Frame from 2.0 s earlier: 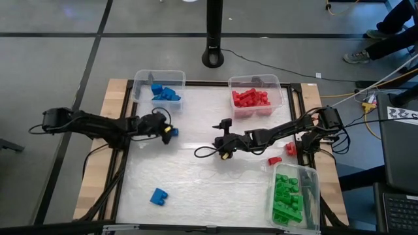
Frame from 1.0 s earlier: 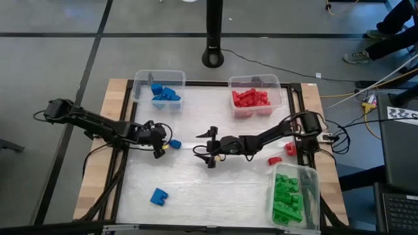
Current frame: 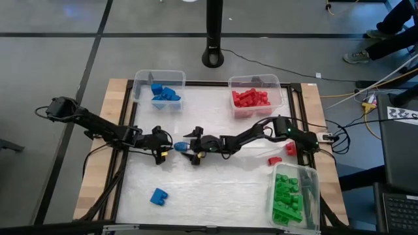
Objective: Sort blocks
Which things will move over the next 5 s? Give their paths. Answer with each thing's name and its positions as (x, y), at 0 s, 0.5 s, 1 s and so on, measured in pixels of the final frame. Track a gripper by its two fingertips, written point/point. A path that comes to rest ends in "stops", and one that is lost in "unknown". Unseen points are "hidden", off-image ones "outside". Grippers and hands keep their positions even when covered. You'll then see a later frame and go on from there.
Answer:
small blue block: (182, 147) (181, 148) (183, 148) (177, 108) (172, 88) (170, 94) stops
robot's right gripper: (181, 153)/(183, 138) (176, 154)/(176, 145) (178, 150)/(178, 145) (169, 109)/(169, 103) (169, 81)/(171, 74) (167, 86)/(171, 72) (181, 111)/(179, 96) (205, 113)/(201, 100) (221, 110)/(217, 98) (226, 106)/(223, 94) (230, 105)/(226, 93)

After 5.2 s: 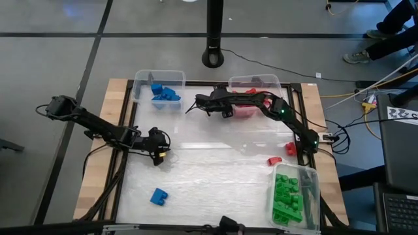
robot's left gripper: (170, 147)/(171, 150) (170, 147)/(171, 150) (170, 147)/(171, 150) (170, 147)/(171, 150) (170, 147)/(170, 150) (170, 147)/(170, 150) (170, 147)/(170, 150) (170, 147)/(170, 150) (169, 152)/(169, 155) (162, 158)/(162, 161) (157, 169)/(156, 171)
robot's right gripper: (229, 103)/(225, 91) (227, 99)/(225, 95) (224, 100)/(224, 100) (203, 99)/(203, 99) (178, 87)/(177, 86) (167, 90)/(167, 84) (175, 92)/(174, 81) (179, 94)/(178, 83) (187, 135)/(182, 125) (181, 179)/(173, 170) (186, 200)/(178, 191)

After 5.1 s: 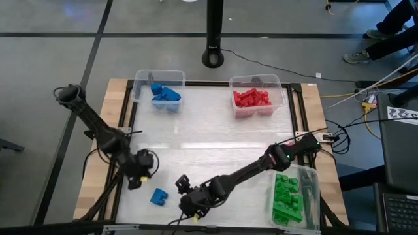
large blue block: (159, 196) (159, 196) (163, 193) (168, 190) (168, 190) (168, 190) (168, 189) (168, 182) (168, 174) (171, 149) (176, 112)
robot's left gripper: (153, 175)/(152, 176) (146, 199)/(146, 199) (155, 202)/(155, 202) (161, 200)/(161, 200) (160, 200)/(160, 200) (161, 199)/(161, 199) (162, 198)/(162, 198) (162, 198)/(162, 198) (160, 197)/(160, 197) (160, 181)/(160, 181) (163, 167)/(163, 167)
robot's right gripper: (186, 201)/(179, 192) (172, 208)/(169, 196) (167, 194)/(166, 182) (178, 186)/(175, 175) (173, 197)/(168, 180) (167, 198)/(164, 180) (167, 198)/(164, 180) (167, 197)/(165, 182) (168, 193)/(165, 180) (167, 150)/(164, 136) (170, 104)/(170, 90)

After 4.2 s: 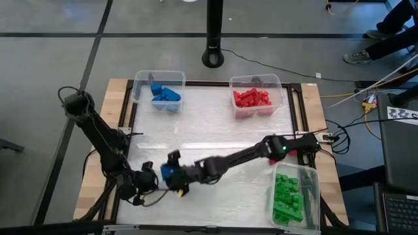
large blue block: (168, 172) (173, 134) (178, 97) (178, 81) (155, 89) stops
robot's left gripper: (159, 190)/(159, 190) (161, 175)/(161, 175) (166, 163)/(166, 163) (169, 156)/(169, 157) (171, 158)/(171, 158) (170, 159)/(170, 159) (170, 159)/(170, 159) (171, 159)/(171, 159) stops
robot's right gripper: (166, 180)/(163, 167) (167, 128)/(166, 114) (173, 93)/(174, 79) (172, 88)/(173, 74) (170, 92)/(171, 75) (199, 109)/(196, 92) (228, 137)/(227, 120) (259, 153)/(260, 138) (267, 164)/(268, 149) (270, 166)/(271, 151) (274, 167)/(274, 154)

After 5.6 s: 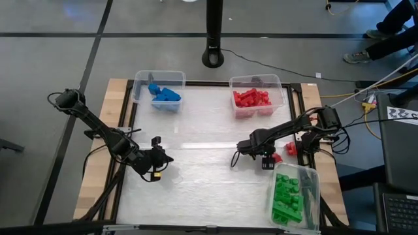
small red block: (276, 158) (276, 157) (276, 157) (276, 158) (277, 158) (267, 154) (255, 148) hidden (248, 99) hidden (247, 100)
robot's right gripper: (271, 160)/(271, 150) (268, 153)/(268, 153) (276, 158)/(277, 152) (274, 164)/(279, 150) (275, 164)/(278, 155) (274, 160)/(275, 155) (251, 151)/(251, 145) (244, 118)/(244, 112) (248, 94)/(250, 87) (253, 110)/(255, 96) (263, 134)/(265, 120)

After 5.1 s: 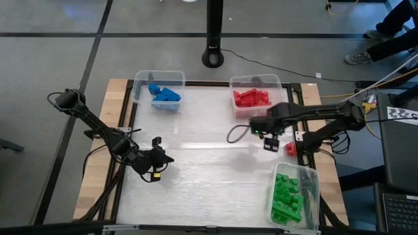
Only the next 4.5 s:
large red block: (291, 149) (291, 149) (291, 149) (291, 148) (291, 148) (275, 147) (259, 146) hidden hidden hidden
robot's right gripper: (269, 139)/(272, 125) (281, 148)/(284, 135) (287, 153)/(290, 140) (293, 153)/(293, 141) (295, 148)/(293, 138) (273, 148)/(271, 138) (254, 145)/(252, 134) (255, 151)/(251, 140) (261, 150)/(257, 135) (265, 153)/(262, 137)

